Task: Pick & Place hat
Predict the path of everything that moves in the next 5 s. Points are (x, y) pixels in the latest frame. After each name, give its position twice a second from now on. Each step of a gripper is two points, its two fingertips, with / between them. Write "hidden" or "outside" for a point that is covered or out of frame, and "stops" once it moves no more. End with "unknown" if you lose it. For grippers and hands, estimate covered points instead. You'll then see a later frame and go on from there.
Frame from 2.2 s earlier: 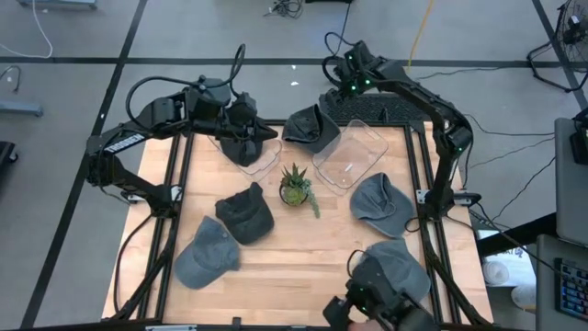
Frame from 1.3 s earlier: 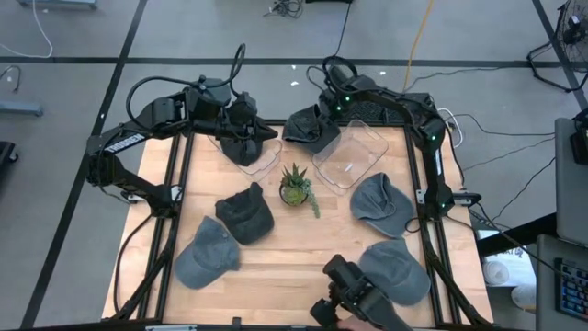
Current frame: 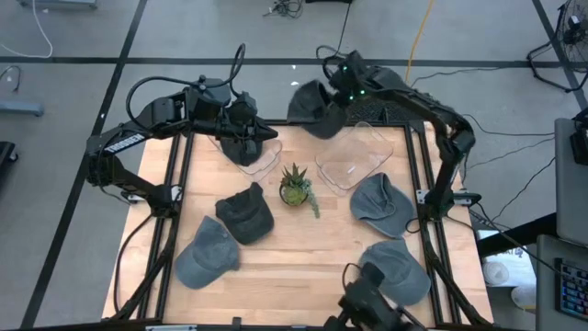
black baseball cap: (317, 110) (318, 87) (318, 88) (318, 89) (313, 122) (309, 155) (302, 172) (296, 177) (297, 180) (299, 181) (273, 184)
robot's left gripper: (277, 134)/(277, 134) (278, 131)/(278, 131) (280, 127)/(280, 127) (280, 125)/(280, 126) (277, 128)/(277, 131) (272, 123)/(270, 140) (264, 125)/(262, 147) (263, 151)/(260, 169) (261, 157)/(260, 163) (268, 169)/(267, 170) (268, 168)/(268, 168)
robot's right gripper: (334, 100)/(334, 100) (343, 83)/(343, 83) (356, 79)/(356, 79) (354, 94)/(354, 94) (352, 130)/(352, 130) (345, 150)/(345, 150) (328, 164)/(328, 164) (323, 166)/(323, 166) (324, 169)/(324, 169) (324, 171)/(324, 171) (322, 162)/(322, 158)

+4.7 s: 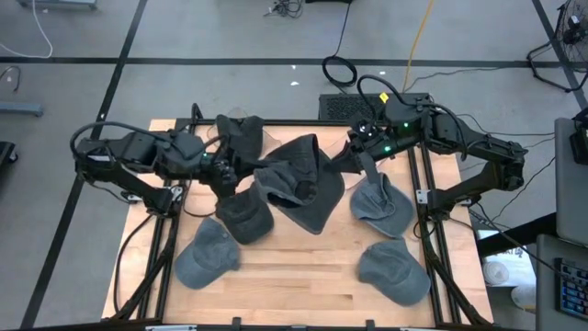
black baseball cap: (300, 180) (254, 186) (287, 163) (273, 167) (266, 189) (267, 179) (258, 152) (250, 147) (242, 140) stops
robot's left gripper: (268, 165)/(268, 166) (268, 165)/(268, 165) (265, 140)/(265, 141) (264, 140)/(264, 140) (250, 168)/(250, 168) (255, 163)/(255, 163) (245, 140)/(246, 140) (241, 136)/(241, 136) (230, 129)/(231, 129) (229, 124)/(229, 124) (232, 135)/(232, 136)
robot's right gripper: (324, 170)/(324, 170) (321, 158)/(322, 151) (321, 148)/(322, 136) (320, 138)/(322, 124) stops

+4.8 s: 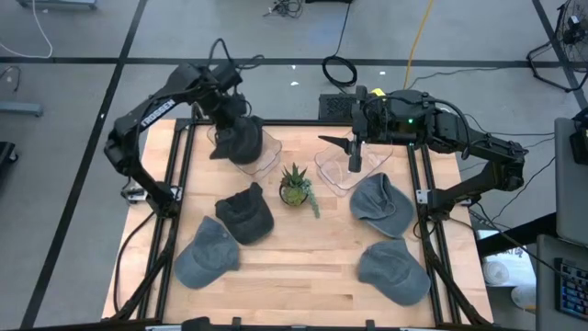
robot's left gripper: (233, 132)/(233, 132) (228, 137)/(228, 138) (226, 130)/(226, 130) (223, 121)/(226, 127) (228, 104)/(235, 116) (230, 87)/(237, 99) (217, 95)/(222, 106) (224, 135)/(228, 142) (236, 173)/(239, 180) (245, 207)/(250, 215) (256, 229)/(264, 243)
robot's right gripper: (319, 136)/(320, 121) (314, 139)/(315, 124) (311, 143)/(313, 128) (317, 140)/(319, 125) (317, 140)/(319, 125) (317, 141)/(318, 127) (317, 142)/(319, 127) (317, 145)/(319, 130) (318, 148)/(319, 133) (319, 149)/(320, 135) (325, 150)/(327, 130)

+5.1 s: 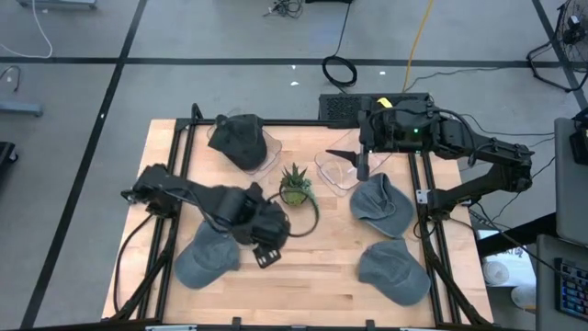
robot's left gripper: (258, 230)/(267, 247) (250, 235)/(258, 250) (239, 238)/(246, 249) (244, 236)/(251, 244) (254, 237)/(255, 239) (254, 241)/(254, 241) (245, 242)/(253, 252) (244, 233)/(258, 241) (253, 229)/(264, 235) (255, 225)/(264, 233) (259, 228)/(272, 241)
robot's right gripper: (326, 150)/(328, 129) (328, 141)/(333, 116) (329, 138)/(336, 114) (329, 138)/(335, 114) (329, 142)/(334, 118) stops

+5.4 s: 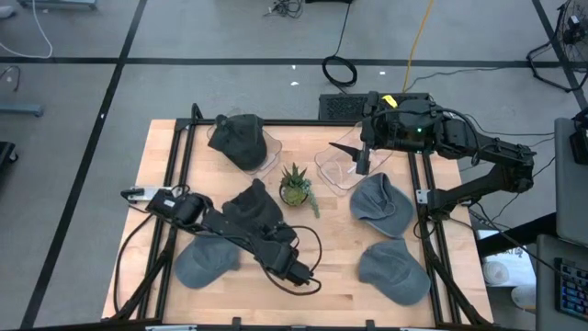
black baseball cap: (254, 210) (250, 205) (245, 203) (255, 204) (265, 205) (276, 185) (284, 135) (271, 97) (268, 98) (287, 112) (304, 121)
robot's left gripper: (262, 229)/(271, 240) (256, 221)/(262, 228) (257, 225)/(257, 225) (257, 237)/(258, 238) (246, 225)/(246, 226) (240, 194)/(240, 194) (250, 152)/(251, 152) (233, 118)/(234, 118) (231, 116)/(231, 116) (262, 132)/(263, 132) (279, 140)/(279, 140)
robot's right gripper: (329, 143)/(333, 118) (329, 143)/(333, 118) (329, 143)/(333, 118) (329, 143)/(333, 118) (329, 142)/(333, 117) (326, 128)/(333, 106) (326, 122)/(332, 109) (317, 141)/(313, 130) (311, 135)/(304, 131) (305, 135)/(298, 133) (305, 144)/(298, 143)

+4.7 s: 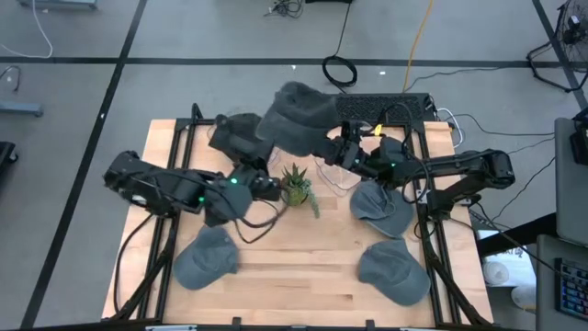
black baseball cap: (298, 119) (308, 123) (309, 124) (325, 134) (328, 180) (327, 211) (323, 229) (321, 228) stops
robot's left gripper: (274, 138)/(274, 139) (278, 138)/(278, 138) (276, 135)/(278, 139) (284, 160)/(290, 171) (283, 164)/(288, 174) (286, 161)/(289, 176) (282, 160)/(284, 173) (294, 170)/(297, 181) (309, 185)/(310, 197) (305, 181)/(309, 193) (304, 186)/(307, 198)
robot's right gripper: (305, 137)/(297, 136) (303, 146)/(299, 146) (301, 152)/(301, 152) (327, 163)/(327, 163) (342, 206)/(342, 206) (342, 237)/(342, 237) (339, 258)/(339, 258) (335, 254)/(335, 254) (334, 251)/(334, 251) stops

